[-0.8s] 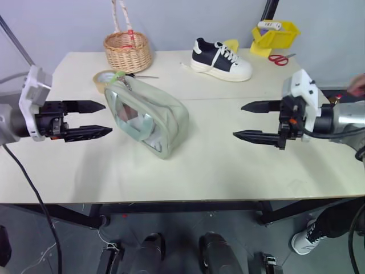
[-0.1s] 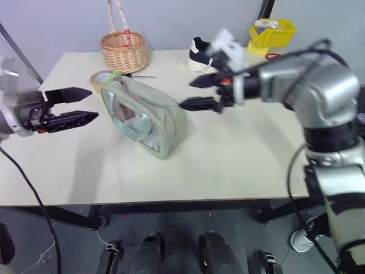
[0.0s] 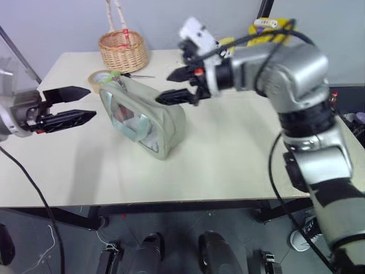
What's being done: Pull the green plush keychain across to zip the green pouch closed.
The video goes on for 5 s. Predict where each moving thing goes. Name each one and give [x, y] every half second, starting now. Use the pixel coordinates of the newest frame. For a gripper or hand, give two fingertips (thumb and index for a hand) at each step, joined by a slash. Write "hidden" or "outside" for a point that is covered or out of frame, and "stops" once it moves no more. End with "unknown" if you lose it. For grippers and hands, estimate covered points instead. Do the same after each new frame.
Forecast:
green pouch with clear window: [145, 116] [142, 118] [146, 117] [157, 128] [164, 137] [166, 139] stops
green plush ring keychain: [116, 78] [108, 80] [108, 83] [112, 104] [114, 118] [114, 122] [115, 122] [114, 123] [114, 123] [115, 122] [127, 117]
left gripper: [91, 91]/[96, 113] [85, 96]/[91, 117] [82, 97]/[89, 118] [87, 98]/[93, 119] [94, 98]/[99, 119] [97, 98]/[102, 119] [99, 99]/[104, 120] [100, 101]/[105, 121] [97, 108]/[104, 125] [110, 116]/[112, 123] [120, 112]/[123, 120]
right gripper: [167, 79]/[155, 100] [137, 93]/[132, 104] [142, 93]/[139, 99] [158, 109]/[157, 115] [163, 126]/[164, 131] [167, 128]/[168, 134] [171, 119]/[175, 143] [201, 122]/[201, 143] [208, 125]/[206, 135] [208, 125]/[204, 133] [207, 125]/[204, 132]
human hand: outside outside outside outside outside [331, 92]/[330, 98] [344, 102]/[346, 108] outside [347, 91]/[350, 96] [340, 88]/[342, 93] outside

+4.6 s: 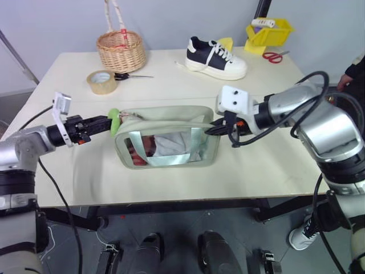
green pouch with clear window: [167, 136] [167, 136] [166, 136] [166, 136] [166, 136] [168, 136] [171, 137] [172, 137] stops
green plush ring keychain: [115, 122] [130, 116] [144, 111] [153, 108] [154, 108] [154, 108] [155, 109] [181, 109] [222, 109] [250, 124] [239, 138]
left gripper: [113, 118]/[115, 123] [121, 111]/[126, 119] [130, 104]/[137, 115] [125, 102]/[133, 114] [122, 127]/[127, 135] [124, 131]/[128, 136] [126, 133]/[130, 136] stops
right gripper: [208, 125]/[204, 132] [207, 125]/[204, 132] [207, 125]/[203, 132] [206, 124]/[203, 131] [206, 124]/[203, 131] [202, 116]/[201, 142] [169, 93]/[165, 121] [185, 98]/[183, 114] [227, 103]/[227, 111] [255, 121]/[256, 126] [243, 135]/[244, 139]
human hand: [338, 87]/[340, 92] outside outside outside outside outside [350, 103]/[354, 108] outside outside outside [355, 103]/[359, 108]

